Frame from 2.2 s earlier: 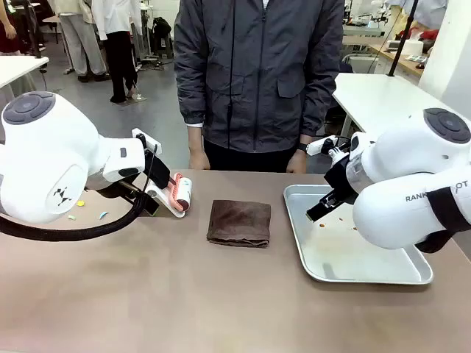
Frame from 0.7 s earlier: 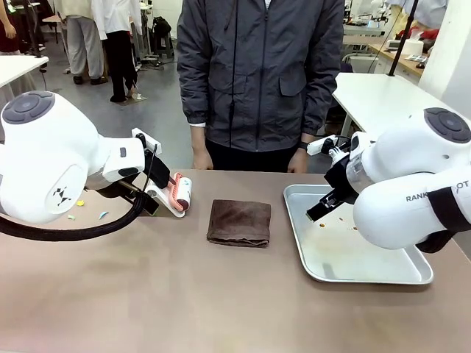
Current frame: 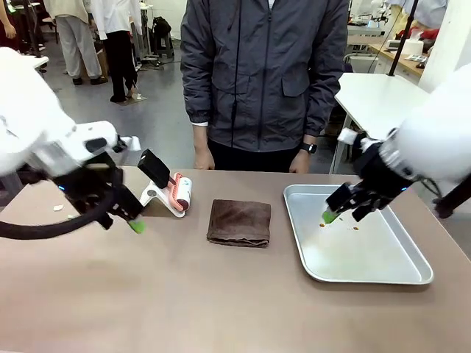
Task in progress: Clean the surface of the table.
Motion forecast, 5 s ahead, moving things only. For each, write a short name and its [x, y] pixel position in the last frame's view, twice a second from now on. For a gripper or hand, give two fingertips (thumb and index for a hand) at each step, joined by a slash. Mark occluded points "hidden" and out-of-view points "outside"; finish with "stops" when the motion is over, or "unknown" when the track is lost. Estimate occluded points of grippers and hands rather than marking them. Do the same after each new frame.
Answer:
hand on the right: [291, 172]/[297, 179] [294, 173]/[300, 180] [297, 174]/[304, 180] [299, 174]/[305, 181] [298, 174]/[305, 181] [298, 174]/[305, 180] [297, 173]/[304, 180] [296, 172]/[303, 179] [297, 172]/[303, 178] [298, 173]/[305, 180] [300, 174]/[307, 181]
robot's left gripper: [143, 231]/[114, 227] [60, 173]/[48, 191] outside outside outside outside [31, 123]/[20, 149] [105, 136]/[84, 152] [132, 147]/[109, 161] [140, 147]/[117, 161] [142, 147]/[119, 162]
robot's right gripper: [352, 219]/[324, 219] [418, 189]/[399, 162] outside outside outside outside [416, 169]/[397, 147] [329, 183]/[303, 169] [303, 220]/[272, 205] [298, 223]/[268, 205] [295, 222]/[265, 204]

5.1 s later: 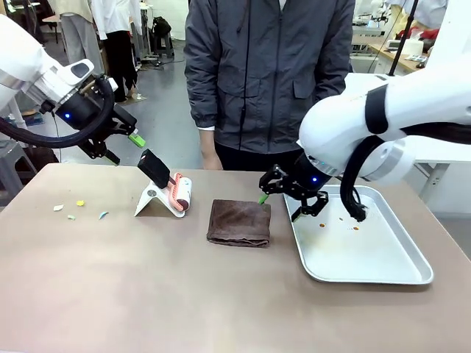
pink lint roller with black handle: [169, 182] [169, 182] [169, 182] [169, 182] [169, 182] [170, 182] [172, 181] [145, 176] [100, 169] [54, 161] [28, 163]
brown cloth: [239, 224] [239, 224] [239, 224] [239, 224] [239, 224] [238, 223] [237, 223] [258, 214] [292, 198] [326, 183] [362, 186]
hand on the left: [221, 173]/[214, 180] [223, 173]/[216, 181] [222, 172]/[215, 180] [220, 171]/[214, 179] [221, 171]/[214, 179] [222, 171]/[216, 178] [224, 171]/[218, 178] [226, 170]/[220, 177] [228, 169]/[223, 175] stops
hand on the right: [300, 174]/[307, 181] outside outside outside outside outside outside outside outside [311, 172]/[316, 178] [309, 172]/[315, 178]
robot's left gripper: [143, 147]/[121, 163] [151, 155]/[129, 172] [156, 156]/[135, 174] [156, 155]/[136, 173] [153, 165]/[148, 169] [154, 163]/[149, 167] [155, 163]/[150, 167] [155, 146]/[151, 152] [119, 119]/[119, 126] [22, 129]/[26, 138] outside
robot's right gripper: [291, 220]/[261, 203] [269, 224]/[240, 212] [271, 228]/[242, 219] [270, 228]/[241, 218] [256, 225]/[252, 224] [256, 226]/[247, 222] [252, 225]/[250, 224] [245, 212]/[243, 210] [263, 171]/[262, 169] [321, 171]/[321, 169] [408, 147]/[409, 144]

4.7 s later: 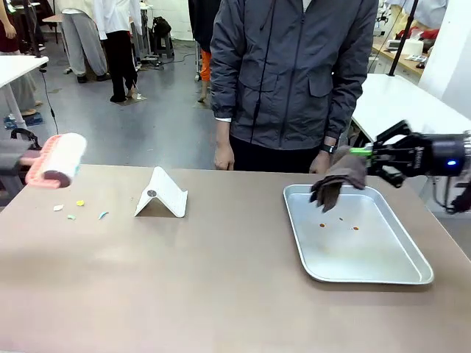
pink lint roller with black handle: [35, 158] [22, 167] [9, 175] [1, 180] stops
brown cloth: [340, 176] [376, 193] [412, 209] [434, 219] [434, 219] [434, 219] [434, 219] [434, 219] [423, 221] [400, 222] [383, 228]
hand on the left: [232, 168]/[226, 173] [229, 168]/[223, 173] [226, 168]/[220, 173] [224, 168]/[219, 174] [225, 169]/[219, 174] [225, 169]/[219, 175] [225, 169]/[219, 176] [224, 170]/[218, 177] [221, 171]/[215, 178] [218, 171]/[211, 179] [215, 172]/[208, 179]
hand on the right: [311, 172]/[316, 178] [308, 172]/[314, 178] [305, 172]/[311, 178] [303, 172]/[309, 178] [300, 170]/[305, 177] [302, 158]/[310, 169] [317, 151]/[336, 167] [319, 153]/[338, 169] [318, 153]/[338, 170] [315, 153]/[336, 170] [311, 154]/[333, 171]
robot's right gripper: [354, 155]/[355, 152] [434, 171]/[435, 168] [449, 205]/[450, 203] [447, 205]/[448, 204] [448, 205]/[449, 203] [448, 205]/[449, 203] [448, 205]/[449, 203] [448, 205]/[449, 203] [439, 209]/[440, 208] [407, 212]/[406, 211] [383, 215]/[382, 215]

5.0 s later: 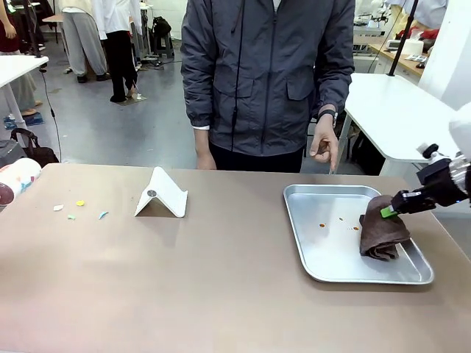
brown cloth: [383, 228] [375, 231] [368, 230] [354, 226] [336, 221] [326, 223] [330, 223] [349, 225] [364, 222] [364, 215] [378, 202]
hand on the left: [215, 172]/[208, 179] [209, 174]/[202, 182] [201, 176]/[195, 185] [193, 180]/[187, 189] [188, 183]/[183, 191] [188, 177]/[183, 186] [194, 174]/[188, 183] [204, 174]/[197, 182] [216, 174]/[210, 181] [222, 172]/[216, 179] [224, 172]/[218, 180]
hand on the right: [311, 154]/[333, 171] [306, 160]/[327, 174] [298, 151]/[293, 158] [297, 172]/[301, 177] [297, 176]/[302, 182] [297, 172]/[302, 176] [296, 171]/[302, 176] [299, 172]/[304, 178] [305, 173]/[310, 180] stops
robot's right gripper: [383, 215]/[382, 215] [369, 224]/[368, 223] [361, 225]/[360, 225] [346, 220]/[344, 219] [328, 216]/[327, 216] [315, 218]/[314, 218] [319, 219]/[318, 219] [345, 220]/[343, 220] [365, 220]/[364, 220] [361, 207]/[360, 206] [391, 184]/[391, 182]

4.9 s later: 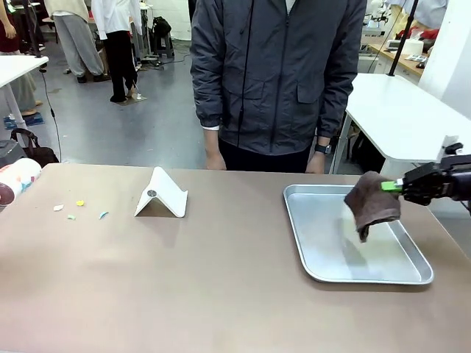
pink lint roller with black handle: [1, 180] [1, 180] [1, 180] [1, 180] [1, 180] [2, 182] [5, 191] [7, 198] [9, 203] [11, 209] [26, 207]
brown cloth: [372, 203] [401, 197] stops
robot's right gripper: [383, 188]/[383, 187] [408, 177]/[409, 174] stops

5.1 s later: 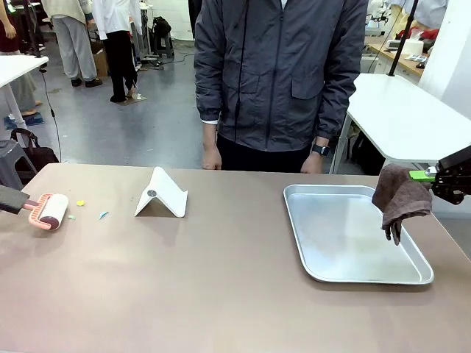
pink lint roller with black handle: [29, 206] [47, 207] [76, 207] [88, 205] [52, 185] [24, 184] [3, 184] [4, 185] [4, 185] [4, 185] [33, 159]
brown cloth: [402, 200] [402, 200] [402, 200] [402, 200] [402, 200] [402, 200] [402, 200] [402, 200] [402, 200] [401, 200] [351, 203]
yellow paper scrap: [80, 203] hidden [99, 191] [124, 190] [86, 163] [51, 156] [23, 152] [25, 152] [25, 152] [25, 152] [67, 128]
green paper scrap: [71, 217] hidden hidden [119, 204] [95, 183] [61, 178] [34, 174] [36, 175] [36, 175] [37, 175] [77, 154]
robot's left gripper: outside [19, 193]/[16, 199] [48, 197]/[44, 202] [64, 195]/[60, 200] [23, 178]/[22, 185] outside outside outside outside outside outside
robot's right gripper: [409, 180]/[409, 177] [409, 180]/[409, 177] [409, 179]/[409, 177] [409, 179]/[409, 177] [409, 179]/[409, 177] [409, 179]/[409, 177] [409, 179]/[409, 177] [409, 179]/[409, 177] [409, 179]/[409, 177] [408, 180]/[409, 177] [360, 184]/[360, 182]

